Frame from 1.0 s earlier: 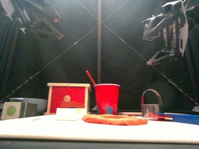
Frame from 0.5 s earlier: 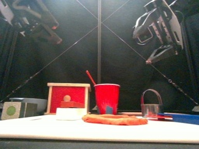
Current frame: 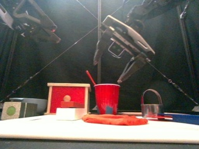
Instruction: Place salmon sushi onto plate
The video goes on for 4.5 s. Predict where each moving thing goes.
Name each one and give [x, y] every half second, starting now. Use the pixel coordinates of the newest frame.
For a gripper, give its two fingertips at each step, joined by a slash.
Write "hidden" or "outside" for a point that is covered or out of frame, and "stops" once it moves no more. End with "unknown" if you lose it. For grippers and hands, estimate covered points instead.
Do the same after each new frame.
salmon sushi toy: [71, 111] [71, 111] [71, 111] [70, 111] [75, 103] [98, 90] [131, 94] [150, 100] [149, 108] hidden
robot's left gripper: [53, 36]/[45, 22] [51, 41]/[41, 29] [51, 47]/[44, 39] [48, 44]/[41, 35] [47, 44]/[40, 35] [47, 44]/[39, 35] [46, 44]/[38, 35] stops
robot's right gripper: [96, 62]/[118, 77] [78, 78]/[103, 88] [68, 91]/[94, 99] [62, 100]/[90, 107] [62, 102]/[84, 108] [96, 70]/[115, 74] [136, 81]/[150, 82] [141, 100]/[154, 102] [138, 102]/[155, 105] [134, 76]/[150, 82]

